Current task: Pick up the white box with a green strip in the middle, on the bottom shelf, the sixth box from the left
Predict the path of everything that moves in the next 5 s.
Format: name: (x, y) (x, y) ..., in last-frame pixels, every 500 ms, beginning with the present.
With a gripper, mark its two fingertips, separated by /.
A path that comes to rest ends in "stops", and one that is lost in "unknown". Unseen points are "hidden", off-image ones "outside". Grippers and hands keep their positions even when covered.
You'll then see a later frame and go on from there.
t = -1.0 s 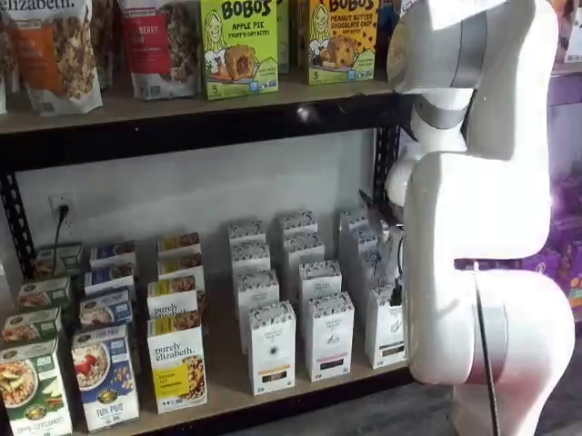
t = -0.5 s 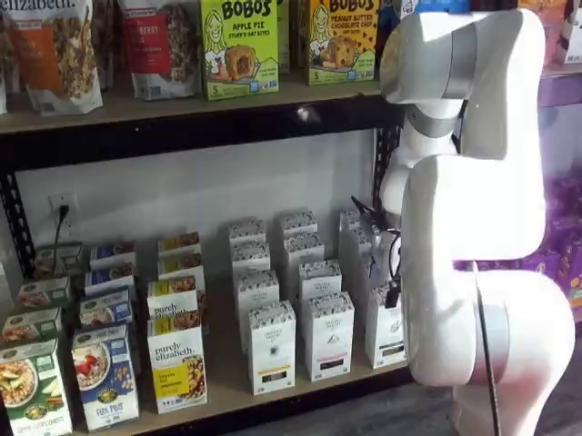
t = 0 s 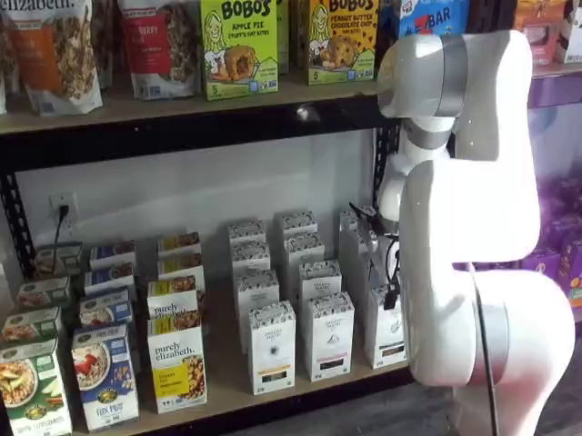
robot gripper: (389, 310)/(378, 286) (390, 314)/(379, 290) (391, 318)/(380, 294) (392, 321)/(381, 298) (390, 322)/(381, 302) (388, 321)/(383, 306) (388, 320)/(383, 306) (388, 320)/(383, 305) (389, 320)/(384, 305) stops

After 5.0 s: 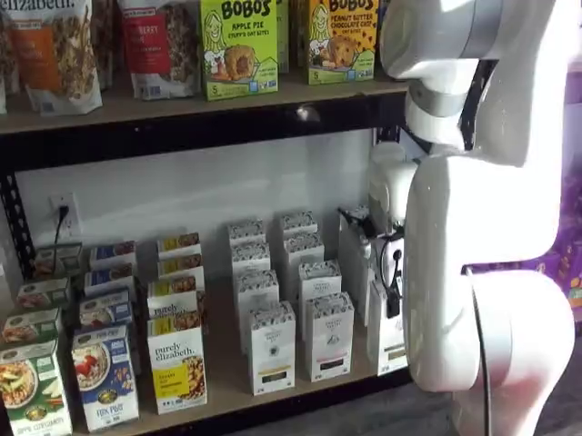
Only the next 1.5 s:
white box with green strip: (393, 327) (390, 318) (390, 296) (393, 282)
robot gripper: (393, 317)/(387, 302) (391, 308)/(385, 292) (388, 287)/(383, 272) (389, 273)/(383, 257)

